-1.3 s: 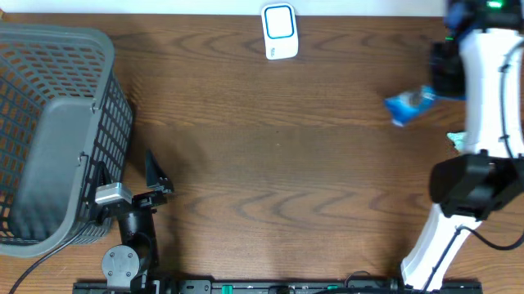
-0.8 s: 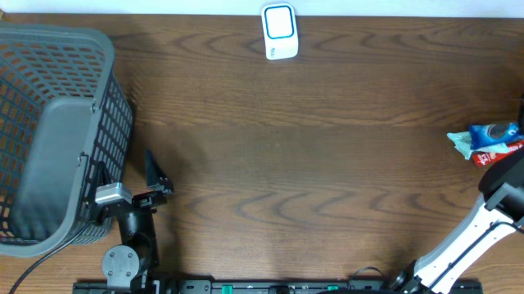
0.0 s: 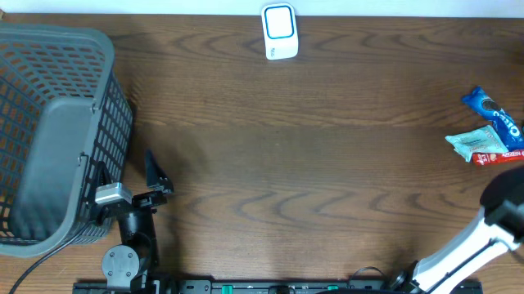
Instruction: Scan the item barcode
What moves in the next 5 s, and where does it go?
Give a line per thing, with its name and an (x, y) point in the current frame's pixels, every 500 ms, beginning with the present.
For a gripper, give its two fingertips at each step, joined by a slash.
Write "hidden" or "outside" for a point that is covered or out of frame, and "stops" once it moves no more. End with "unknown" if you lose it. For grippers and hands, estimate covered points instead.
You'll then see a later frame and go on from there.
robot's left gripper: (103, 162)/(145, 150) (103, 162)/(145, 150) (103, 162)/(145, 150) (103, 162)/(145, 150) (103, 162)/(145, 150) (103, 162)/(145, 150) (103, 162)/(145, 150) (103, 162)/(145, 150) (103, 162)/(145, 150) (103, 162)/(145, 151) (119, 172)/(160, 163)
robot's right gripper: outside outside outside (517, 15)/outside (490, 78)/outside (425, 145)/(494, 140) (405, 157)/(459, 157) (400, 165)/(448, 170) stops

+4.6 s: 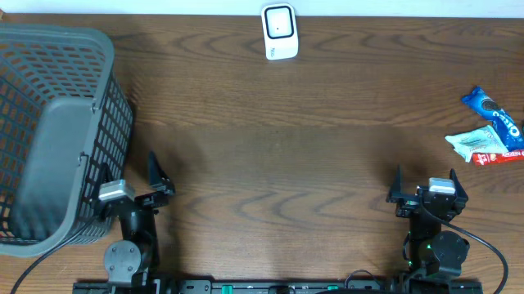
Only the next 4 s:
robot's left gripper: (107, 164)/(148, 152) (122, 171)/(163, 164) (132, 167)/(175, 168) stops

